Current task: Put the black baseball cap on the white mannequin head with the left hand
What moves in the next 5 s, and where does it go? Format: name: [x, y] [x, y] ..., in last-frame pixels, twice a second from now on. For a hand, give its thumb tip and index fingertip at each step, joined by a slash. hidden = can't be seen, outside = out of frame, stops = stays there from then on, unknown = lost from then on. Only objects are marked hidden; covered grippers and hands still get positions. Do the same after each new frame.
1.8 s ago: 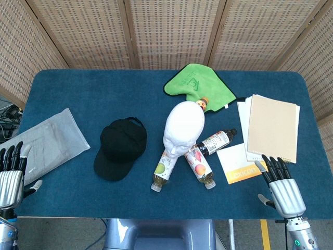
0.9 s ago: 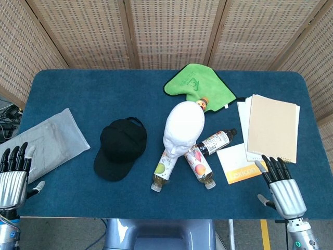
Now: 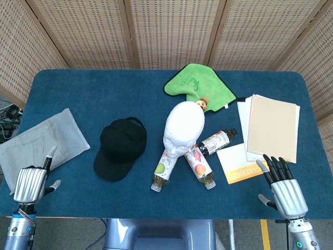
black baseball cap: [121, 148] [121, 148] [121, 148] [121, 148] [121, 148] [121, 148] [122, 147] [122, 146] [123, 145] [124, 143] [125, 139]
left robot hand: [59, 181]/[55, 147] [66, 173]/[69, 148] [79, 176]/[86, 153] [86, 174]/[97, 155] [95, 174]/[107, 158] [97, 178]/[108, 161] [99, 174]/[110, 158] [104, 170]/[114, 159] [106, 166]/[113, 158] [108, 162]/[114, 156] [110, 156]/[114, 152]
right robot hand: [260, 195]/[257, 161] [260, 195]/[258, 160] [261, 194]/[260, 159] [261, 193]/[261, 159] [261, 193]/[261, 158] [262, 193]/[262, 157] [261, 193]/[262, 157] [262, 192]/[262, 157] [261, 192]/[262, 157] [261, 193]/[261, 157] [259, 193]/[259, 159]

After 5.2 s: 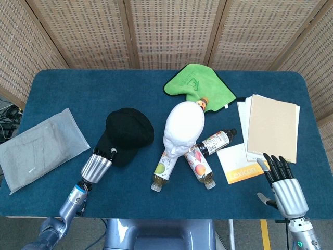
black baseball cap: [126, 137] [126, 134] [122, 130] [118, 125] [115, 112] [124, 98] [153, 96] [182, 110] [181, 118] [184, 126] [178, 127]
left robot hand: [111, 154]/[114, 149] [109, 151]/[112, 147] [106, 147]/[107, 143] [101, 141]/[102, 137] [97, 131]/[97, 126] [103, 120]/[103, 114] [130, 119]/[132, 112] [161, 131]/[162, 125] [162, 137]/[163, 131] [166, 145]/[169, 139] [160, 145]/[162, 140]
right robot hand: [258, 194]/[258, 159] [258, 194]/[258, 159] [259, 193]/[259, 159] [260, 192]/[261, 158] [260, 192]/[262, 157] [262, 192]/[264, 156] [263, 191]/[267, 155] [266, 190]/[272, 154] stops

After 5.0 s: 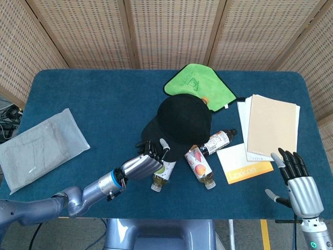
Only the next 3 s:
black baseball cap: [178, 127] [177, 128] [176, 131] [176, 132] stops
left robot hand: [160, 145]/[162, 140] [159, 145]/[161, 140] [158, 147]/[159, 142] [160, 151]/[172, 145] [156, 157]/[173, 148] [141, 163]/[160, 147] [104, 166]/[114, 144]

